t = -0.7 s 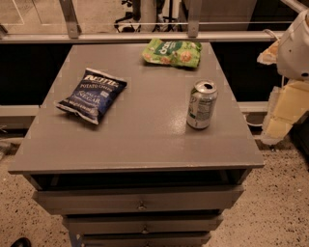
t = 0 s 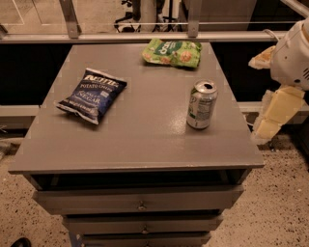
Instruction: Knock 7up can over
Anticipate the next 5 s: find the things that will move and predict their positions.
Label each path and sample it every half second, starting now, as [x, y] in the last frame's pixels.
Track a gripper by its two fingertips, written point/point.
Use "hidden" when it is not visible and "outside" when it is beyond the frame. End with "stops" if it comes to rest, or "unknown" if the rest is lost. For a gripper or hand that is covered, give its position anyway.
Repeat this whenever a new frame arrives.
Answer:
silver and green 7up can: [202, 104] [202, 104] [202, 104] [202, 104] [202, 104] [187, 101] [167, 96] [147, 91] [135, 89] [132, 86] [143, 89]
robot gripper with yellow fingers: [256, 141]/[250, 64] [239, 141]/[235, 70] [222, 140]/[221, 76] [208, 136]/[211, 76] [195, 132]/[200, 77] [176, 127]/[183, 75] [153, 119]/[162, 69] [129, 109]/[141, 62] [111, 98]/[124, 51] [100, 90]/[111, 42] [105, 93]/[113, 40]

